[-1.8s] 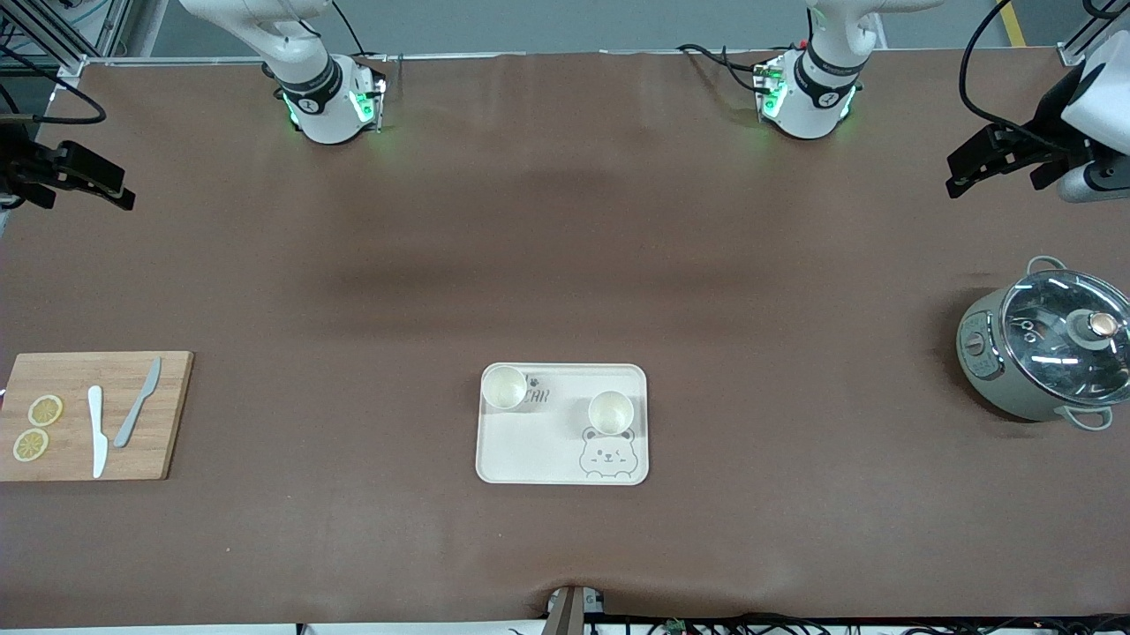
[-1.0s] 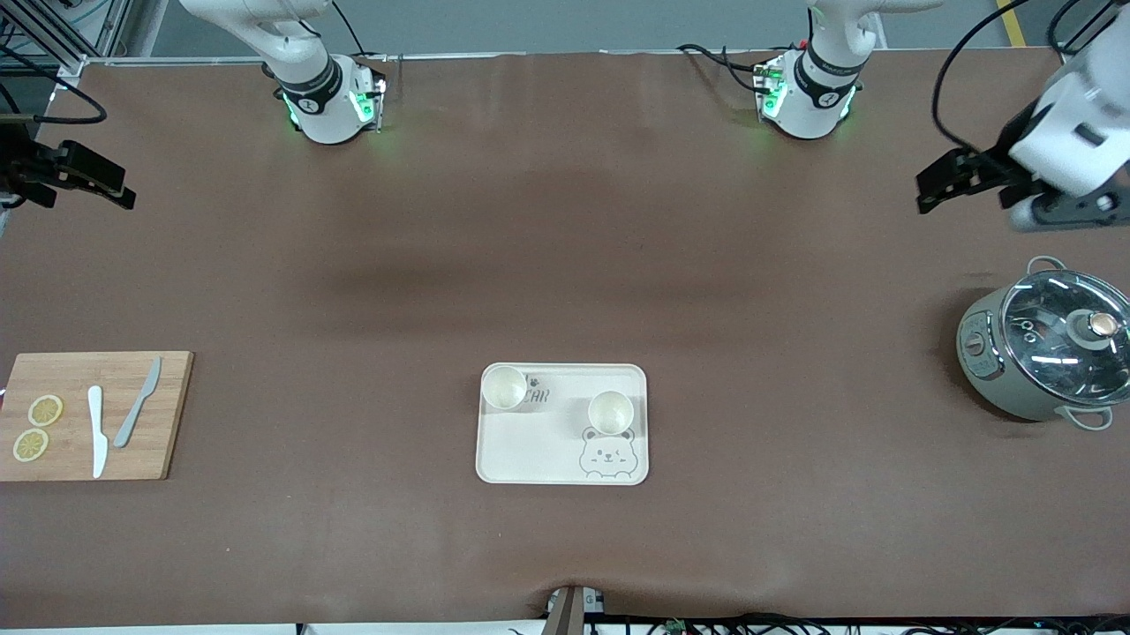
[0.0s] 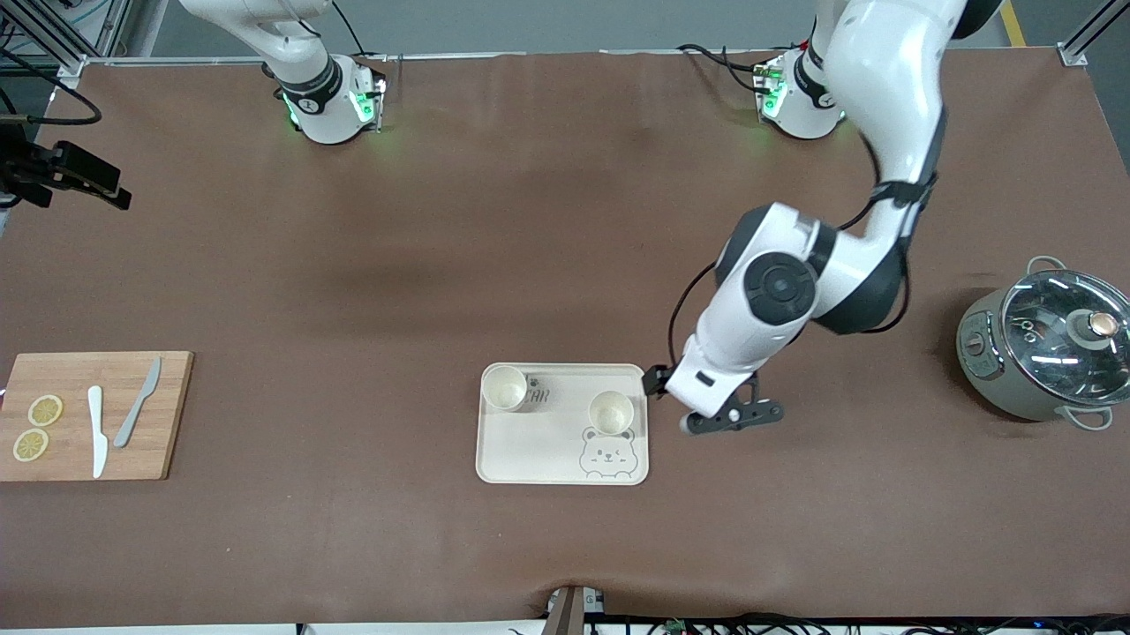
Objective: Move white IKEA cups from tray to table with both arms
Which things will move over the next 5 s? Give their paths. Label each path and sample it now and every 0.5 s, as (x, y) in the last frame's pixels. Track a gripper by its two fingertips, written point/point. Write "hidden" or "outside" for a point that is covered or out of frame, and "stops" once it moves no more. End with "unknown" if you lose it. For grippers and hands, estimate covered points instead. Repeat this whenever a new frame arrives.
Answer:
white cup: (611, 413) (611, 413) (611, 413) (610, 413) (607, 419) (607, 420) (662, 394) (744, 365) (799, 357) (827, 360) (839, 364)
robot's left gripper: (657, 393)/(712, 385) (613, 419)/(664, 412) (604, 425)/(652, 419) (607, 424)/(643, 419) (621, 422)/(623, 422) (621, 426)/(623, 426) (676, 397)/(679, 396) (766, 361)/(768, 361) (814, 359)/(816, 359) (847, 360)/(849, 360) (855, 370)/(857, 370)
robot's right gripper: (55, 202)/(127, 203) (63, 210)/(134, 212) (77, 228)/(146, 231) (91, 234)/(157, 237) (121, 246)/(186, 248) (181, 271)/(241, 277) (260, 292)/(315, 302) (326, 324)/(380, 334) (365, 346)/(416, 355) (420, 362)/(469, 369) (433, 377)/(481, 386)

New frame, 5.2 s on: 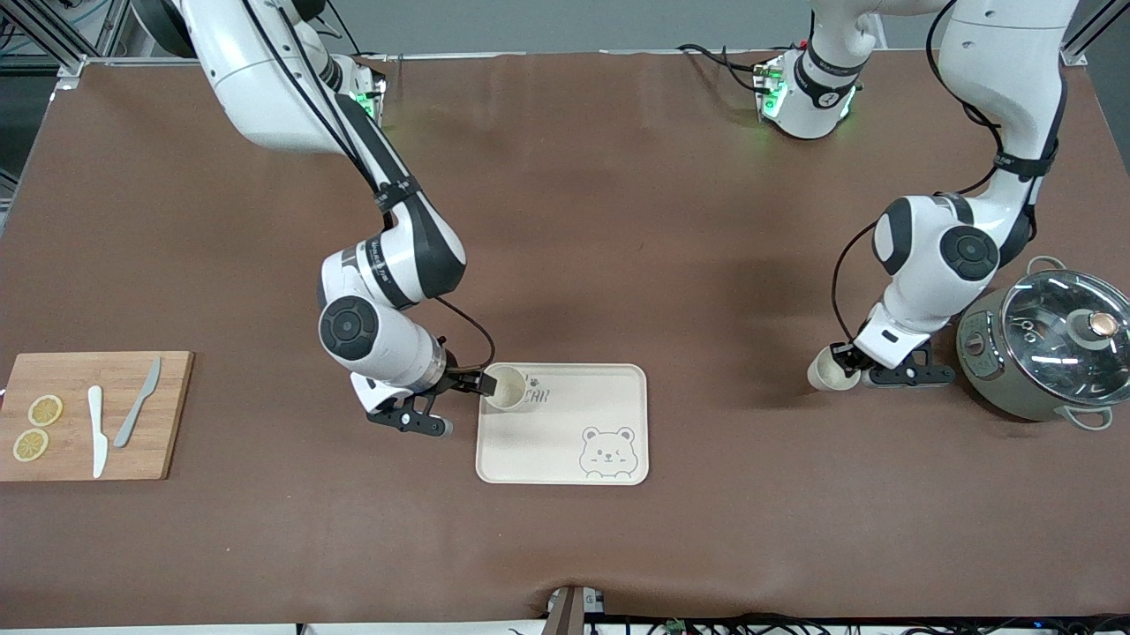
white cup: (505, 388) (505, 388) (505, 388) (505, 388) (499, 389) (469, 387) (413, 380) (356, 358) (299, 337) (271, 316) (267, 302)
robot's left gripper: (848, 374)/(849, 374) (835, 379)/(841, 379) (823, 385)/(865, 384) (851, 365)/(908, 365) (853, 341)/(917, 344) (948, 298)/(1019, 295) (980, 253)/(1059, 246) (968, 235)/(1045, 230) (964, 213)/(1039, 210) stops
robot's right gripper: (440, 381)/(487, 390) (463, 378)/(505, 386) (473, 382)/(502, 387) (491, 388)/(492, 388) (489, 385)/(490, 385) (456, 385)/(457, 385) (397, 375)/(398, 375) (336, 353)/(337, 353) (276, 336)/(277, 336) (244, 318)/(245, 318) (249, 303)/(250, 303)

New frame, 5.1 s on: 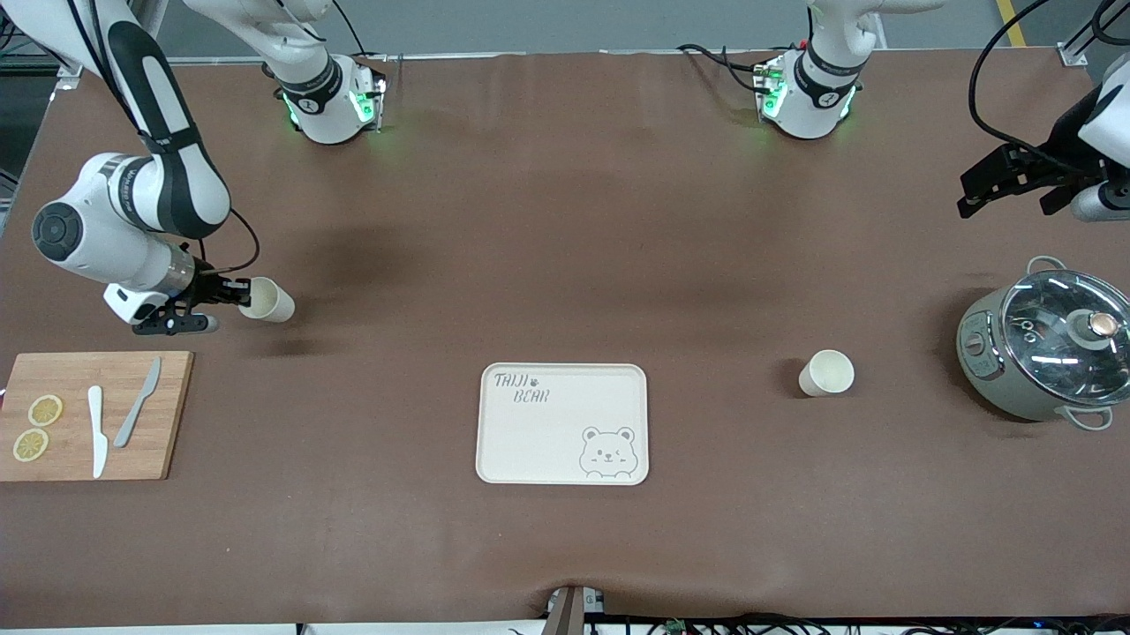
robot's right gripper: (246, 302)/(246, 302) (246, 297)/(247, 297) (246, 298)/(247, 297) (246, 296)/(248, 296) (238, 296)/(257, 294) (222, 292)/(265, 288) (177, 294)/(223, 289) (118, 307)/(172, 299) (70, 309)/(133, 296) (66, 257)/(131, 259) (60, 210)/(126, 211)

